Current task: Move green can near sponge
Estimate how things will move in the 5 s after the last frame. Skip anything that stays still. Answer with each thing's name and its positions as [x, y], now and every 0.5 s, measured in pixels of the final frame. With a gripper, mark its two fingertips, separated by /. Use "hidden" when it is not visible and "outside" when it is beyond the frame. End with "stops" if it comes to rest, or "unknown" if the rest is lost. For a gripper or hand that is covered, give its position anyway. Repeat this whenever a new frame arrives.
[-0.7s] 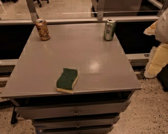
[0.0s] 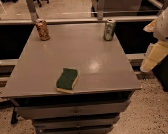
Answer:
robot gripper: [143, 70]/[144, 29] [132, 59]/[140, 25] [120, 47]/[135, 21] [115, 41]/[132, 23] [113, 39]/[130, 24] [111, 39]/[128, 25] [108, 40]/[125, 25] [102, 37]/[120, 23] [99, 34]/[115, 21] [99, 33]/[111, 22] [101, 32]/[109, 24]

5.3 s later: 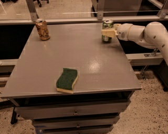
green can: [107, 31] [106, 35] [105, 41] [98, 52] [90, 59] [85, 64] [83, 66] [83, 66] [83, 65] [81, 66] [81, 66]
robot gripper: [102, 32]/[107, 26] [101, 36]/[105, 30] [99, 43]/[103, 35] [92, 55]/[96, 45] [84, 64]/[88, 52] [79, 69]/[83, 57] [77, 71]/[81, 59] [77, 70]/[81, 58] [76, 69]/[81, 57] [83, 74]/[87, 51] [96, 72]/[100, 44]

